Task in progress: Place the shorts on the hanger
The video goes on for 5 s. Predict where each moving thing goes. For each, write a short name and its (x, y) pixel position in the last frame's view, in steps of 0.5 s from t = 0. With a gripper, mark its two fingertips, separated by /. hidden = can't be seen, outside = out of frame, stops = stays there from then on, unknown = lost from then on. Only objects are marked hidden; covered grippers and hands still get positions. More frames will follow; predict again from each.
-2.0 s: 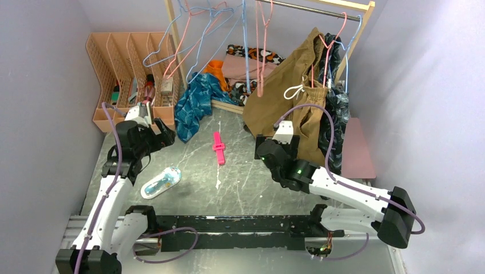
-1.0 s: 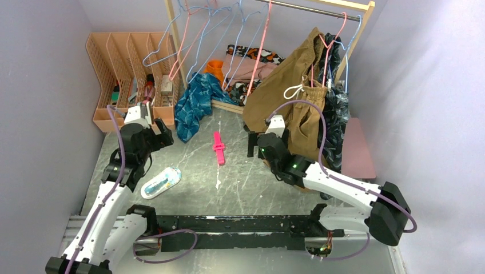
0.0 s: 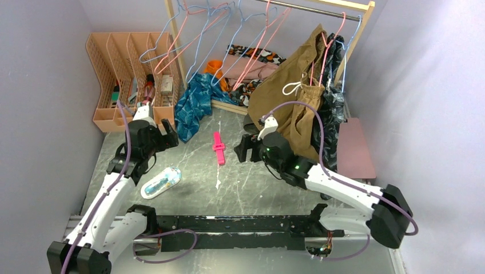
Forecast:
robot's left gripper: (156, 139)/(177, 135) (161, 132)/(181, 127) (175, 131)/(190, 125) (185, 135)/(195, 130) (186, 135)/(189, 134) (182, 123)/(182, 123) (170, 101)/(170, 101) (172, 140)/(191, 134) (175, 143)/(193, 137) (181, 138)/(186, 136) (176, 117)/(177, 116)
robot's right gripper: (235, 148)/(253, 144) (237, 165)/(251, 154) (218, 169)/(234, 157) (224, 162)/(241, 150) (231, 161)/(249, 150) (240, 155)/(259, 144) (245, 148)/(265, 138) (243, 150)/(263, 140) (242, 153)/(261, 142) (243, 153)/(262, 143) (248, 152)/(267, 142)

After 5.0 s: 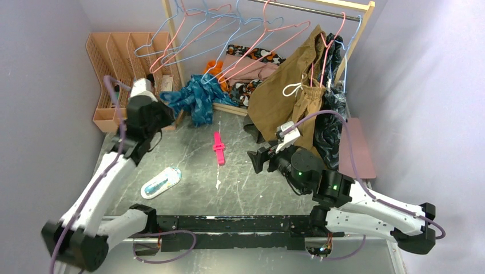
blue patterned shorts: (198, 99) (193, 107) (171, 128) (163, 156) (198, 138) (201, 149) (194, 152) (196, 152) (195, 151) (182, 148) (169, 152)
robot's left gripper: (173, 110)/(173, 110) (162, 91)/(162, 91) (128, 50)/(128, 50) (137, 33)/(137, 33) (174, 68)/(175, 68) (138, 117)/(139, 117) (130, 127)/(131, 127) (132, 129)/(133, 129) (133, 131)/(133, 130) (112, 105)/(112, 105) (70, 88)/(70, 88)
robot's right gripper: (248, 151)/(268, 141) (251, 145)/(271, 135) (251, 140)/(271, 128) (254, 141)/(275, 128) (246, 151)/(265, 138) (227, 171)/(243, 159) (210, 189)/(224, 177) (194, 195)/(207, 182) (204, 187)/(207, 184) (213, 137)/(213, 137) (249, 117)/(249, 117)

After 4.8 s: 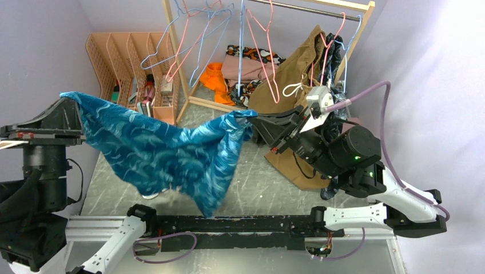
blue patterned shorts: (165, 150) (176, 158) (192, 163) (196, 166) (197, 167) (197, 167) (197, 167) (199, 166) (203, 165) (210, 159) (211, 157)
robot's left gripper: (72, 91)/(72, 91) (96, 87)/(96, 86) (157, 112)/(158, 111) (148, 139)/(167, 132) (135, 140)/(158, 129) (136, 155)/(157, 142) (116, 153)/(135, 137) (105, 156)/(124, 139) (105, 160)/(123, 143) (131, 154)/(148, 144) (180, 156)/(192, 154)
robot's right gripper: (247, 115)/(247, 115) (247, 123)/(247, 123) (244, 145)/(244, 145) (240, 166)/(250, 161) (223, 181)/(234, 168) (199, 198)/(206, 186) (159, 195)/(166, 183) (156, 191)/(163, 181) (168, 174)/(168, 174) (191, 130)/(191, 130) (215, 141)/(215, 141)

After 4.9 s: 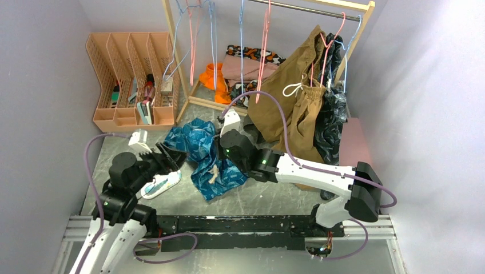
blue patterned shorts: (211, 157) (211, 157) (211, 157) (213, 158) (215, 159) (215, 159) (216, 159) (219, 155) (223, 149) stops
robot's left gripper: (176, 155)/(188, 152) (194, 157)/(205, 158) (207, 163)/(217, 165) (207, 152)/(208, 152) (205, 147)/(205, 147) (205, 145)/(205, 145) (203, 146)/(204, 146) (197, 144)/(205, 146) (189, 164)/(205, 164) (202, 180)/(218, 180) (207, 188)/(217, 188)
robot's right gripper: (215, 141)/(215, 141) (216, 143)/(216, 143) (217, 146)/(217, 146) (223, 155)/(223, 155) (217, 161)/(229, 154) (212, 149)/(224, 140) (208, 141)/(215, 135) (210, 133)/(210, 133) (239, 116)/(239, 116) (242, 120)/(242, 120) (242, 120)/(242, 120)

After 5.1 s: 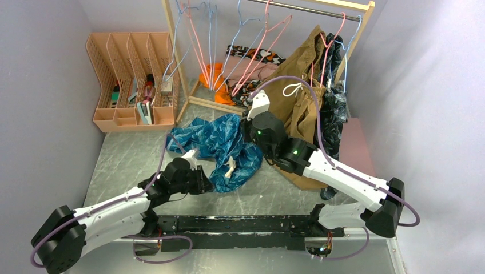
blue patterned shorts: (223, 148) (205, 139) (186, 129) (208, 152) (203, 133) (217, 159) (217, 162) (217, 165) stops
robot's left gripper: (212, 186)/(214, 186) (180, 136)/(181, 136) (119, 95)/(119, 95) (157, 117)/(157, 117) (152, 111)/(153, 111) (183, 159)/(183, 159) (194, 174)/(194, 174) (193, 182)/(196, 180) (184, 184)/(199, 179) (185, 170)/(204, 163) (182, 180)/(200, 173)
robot's right gripper: (242, 121)/(242, 120) (240, 98)/(241, 98) (252, 72)/(252, 72) (259, 111)/(259, 111) (263, 103)/(263, 103) (260, 149)/(260, 149) (258, 164)/(258, 164) (258, 175)/(258, 175) (252, 178)/(261, 177) (250, 170)/(260, 167) (246, 182)/(255, 177)

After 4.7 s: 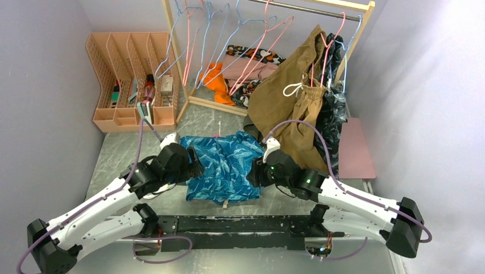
robot's left gripper: (184, 174)/(204, 168) (181, 185)/(200, 177) (189, 184)/(201, 180) (197, 177)/(198, 177) (199, 169)/(199, 169) (200, 167)/(201, 167) (201, 166)/(202, 166) (200, 163)/(201, 162) (200, 158)/(201, 158) stops
robot's right gripper: (247, 176)/(257, 173) (249, 184)/(259, 180) (253, 182)/(262, 179) (253, 178)/(263, 175) (254, 182)/(264, 179) (254, 187)/(264, 185) (258, 186)/(260, 186) (258, 182)/(258, 182) (255, 172)/(255, 172) (249, 183)/(259, 180) (248, 184)/(255, 182)

